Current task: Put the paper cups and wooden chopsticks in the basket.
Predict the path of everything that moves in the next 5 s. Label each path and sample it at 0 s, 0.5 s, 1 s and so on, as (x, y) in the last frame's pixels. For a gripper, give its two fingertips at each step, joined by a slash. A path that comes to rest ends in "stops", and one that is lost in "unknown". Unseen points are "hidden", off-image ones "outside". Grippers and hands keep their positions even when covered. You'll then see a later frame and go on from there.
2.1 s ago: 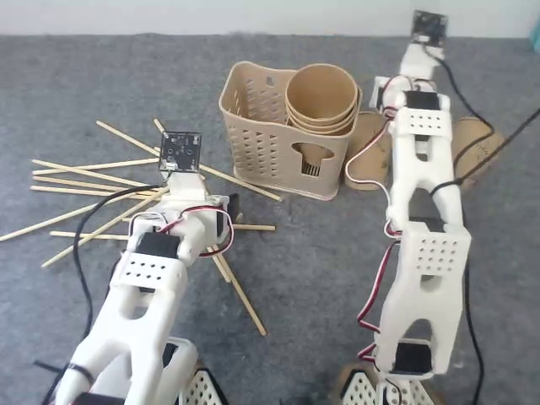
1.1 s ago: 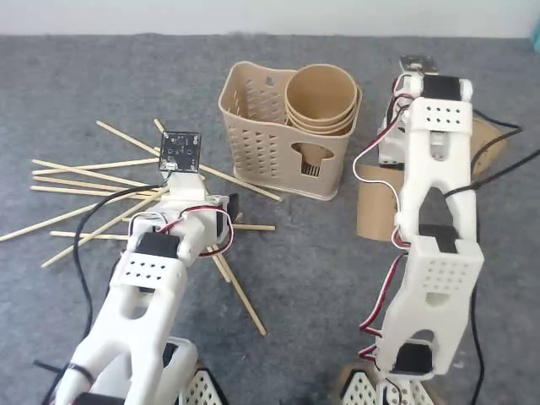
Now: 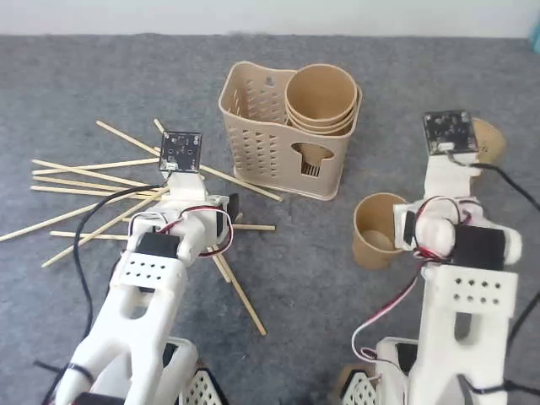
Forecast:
brown paper cup: (381, 230) (382, 221) (387, 203) (392, 186) (356, 124) (324, 68) (344, 73) (364, 79) (347, 88) (316, 100) (314, 100)
brown paper cup: (471, 154) (470, 154) (468, 155) (466, 155) hidden hidden hidden (464, 156) (464, 156) (464, 156) (452, 176)
beige plastic basket: (289, 132) (289, 132) (289, 132) (289, 132) (289, 132) (290, 132) (297, 131) (303, 130) (296, 131) (284, 132) (283, 132)
stack of paper cups: (320, 111) (320, 111) (320, 111) (320, 111) (320, 111) (321, 112) (331, 114) (340, 116) (331, 115) (314, 114) (313, 114)
right gripper: (402, 226)/(435, 226) (406, 219)/(421, 219) (415, 202)/(427, 202) (425, 185)/(433, 185) (391, 112)/(401, 111) (363, 47)/(376, 46) (391, 58)/(415, 58) (419, 69)/(454, 71) (452, 94)/(483, 100) (487, 125)/(509, 134) (466, 148)/(486, 156)

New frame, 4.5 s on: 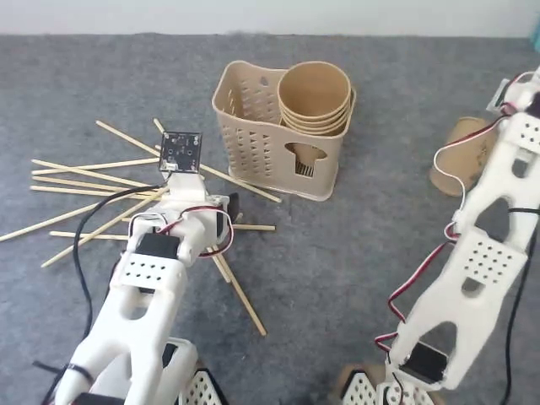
brown paper cup: (464, 156) (451, 177) (440, 196) (440, 219) (445, 247) (451, 251) (450, 254) (440, 220) (407, 140) (347, 54) (320, 70)
left gripper: (235, 201)/(196, 199) (235, 201)/(196, 199) (235, 201)/(196, 199) (235, 201)/(196, 199) (235, 201)/(196, 199) (234, 200)/(195, 199) (233, 199)/(194, 199) (227, 197)/(189, 198) (212, 191)/(174, 196) (202, 184)/(167, 194) (200, 183)/(165, 194)
right gripper: (489, 127)/(510, 137) (464, 149)/(485, 157) (441, 169)/(462, 175) (435, 192)/(456, 198) (444, 235)/(469, 243) (471, 246)/(498, 256) (472, 252)/(487, 258) (466, 220)/(476, 223) (439, 140)/(448, 142) (379, 48)/(391, 48) (349, 63)/(362, 63)

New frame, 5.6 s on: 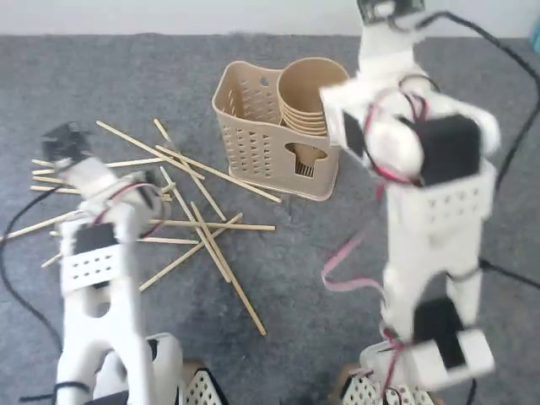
wooden chopstick: (195, 224) (195, 224) (194, 225) (193, 227) (193, 227) (193, 227) (192, 218) (190, 197) (189, 175) (204, 121) (240, 54)
wooden chopstick: (199, 224) (199, 224) (197, 224) (195, 225) (196, 225) (196, 226) (197, 218) (196, 199) (195, 179) (209, 125) (242, 58)
wooden chopstick: (228, 268) (228, 268) (227, 268) (226, 267) (226, 267) (229, 266) (232, 263) (234, 260) (235, 257) stops
wooden chopstick: (109, 225) (109, 225) (109, 225) (109, 225) (109, 225) (109, 225) (110, 226) (114, 229) (118, 232) (123, 233) (127, 231)
left gripper: (152, 181)/(123, 202) (82, 234)/(65, 259) (40, 265)/(30, 293) (39, 265)/(29, 293) (37, 267)/(27, 294) (37, 267)/(27, 294) (40, 265)/(29, 292) (47, 260)/(34, 287) (53, 254)/(39, 282) (58, 251)/(43, 278) (59, 251)/(44, 278)
right gripper: (336, 97)/(375, 89) (252, 178)/(282, 160) (199, 230)/(222, 208) (193, 237)/(216, 217) (191, 237)/(214, 218) (194, 236)/(210, 221) (195, 226)/(205, 216) (193, 205)/(201, 196) (190, 183)/(198, 176) (201, 121)/(210, 115) (232, 34)/(245, 33)

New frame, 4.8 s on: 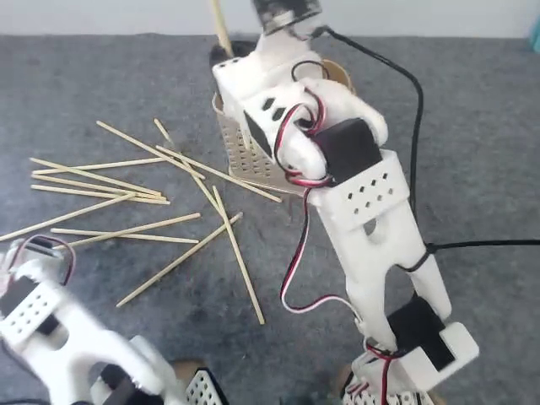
wooden chopstick: (229, 59) (255, 46) (261, 51) (267, 56) (273, 61) (244, 109) (247, 100) stops
wooden chopstick: (231, 62) (257, 52) (239, 93) (221, 134) (202, 175) stops
left gripper: (59, 251)/(44, 278) (59, 251)/(44, 278) (60, 251)/(44, 278) (60, 251)/(45, 278) (61, 251)/(46, 278) (69, 246)/(52, 273) (68, 235)/(53, 262) (76, 238)/(56, 262) (78, 233)/(58, 256) (72, 214)/(56, 245) (69, 223)/(54, 248)
right gripper: (219, 46)/(231, 43) (251, 15)/(265, 18) (257, 22)/(270, 23) (262, 29)/(275, 29) (267, 36)/(280, 35) (220, 101)/(262, 87) (217, 183)/(252, 164) (218, 200)/(251, 180) stops

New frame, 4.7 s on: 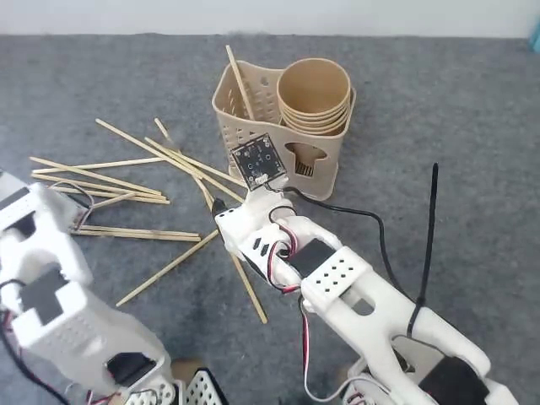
wooden chopstick: (126, 230) (121, 236) (119, 237) (119, 236) (101, 261) (96, 257) (74, 234) (63, 162) (116, 41) (194, 27) (226, 77)
wooden chopstick: (127, 235) (124, 240) (122, 242) (122, 241) (123, 248) stops
left gripper: (72, 218)/(56, 248) (68, 226)/(53, 249) (63, 227)/(51, 246) (53, 223)/(46, 237) (51, 225)/(47, 233) (45, 213)/(41, 218) (28, 192)/(24, 196) (28, 132)/(23, 135) (79, 22)/(71, 22) (168, 0)/(159, 0) (218, 0)/(173, 0)
right gripper: (218, 199)/(251, 180) (217, 199)/(251, 180) (217, 199)/(251, 180) (216, 199)/(250, 180) (217, 200)/(248, 180) (213, 210)/(241, 188) (212, 229)/(238, 207) (216, 249)/(240, 227) stops

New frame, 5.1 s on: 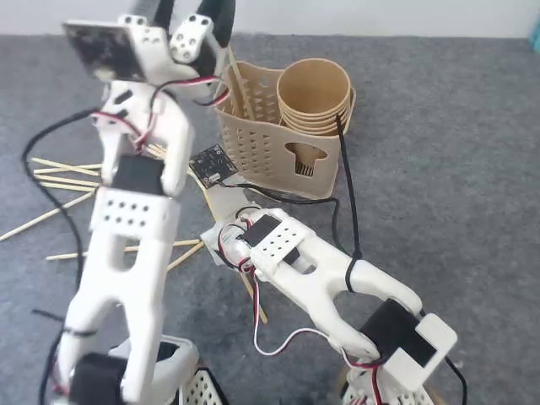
wooden chopstick: (235, 256) (234, 256) (234, 256) (234, 256) (234, 265) (239, 269) (239, 265) (242, 253) (248, 172) (257, 114) (265, 101)
wooden chopstick: (123, 250) (123, 250) (123, 250) (123, 250) (123, 250) (123, 249) (123, 248) (123, 269) (122, 278) (121, 274) (121, 273)
wooden chopstick: (180, 260) (179, 261) (179, 262) (178, 263) (178, 264) (178, 264) (178, 264) (209, 315) (229, 349) stops
left gripper: (226, 0)/(172, 0) (176, 75)/(134, 86) (125, 151)/(97, 172) (74, 226)/(59, 257) (77, 231)/(62, 260) (79, 241)/(67, 264) (67, 245)/(60, 258) (68, 254)/(63, 261) (77, 252)/(74, 258) (81, 247)/(78, 253) (82, 246)/(78, 252)
right gripper: (216, 251)/(240, 230) (213, 248)/(237, 228) (209, 245)/(235, 226) (206, 241)/(233, 224) (214, 241)/(228, 232) (220, 240)/(229, 235) (223, 237)/(230, 232) (225, 223)/(232, 219) (229, 129)/(239, 125) (238, 54)/(258, 51) (248, 23)/(280, 21)

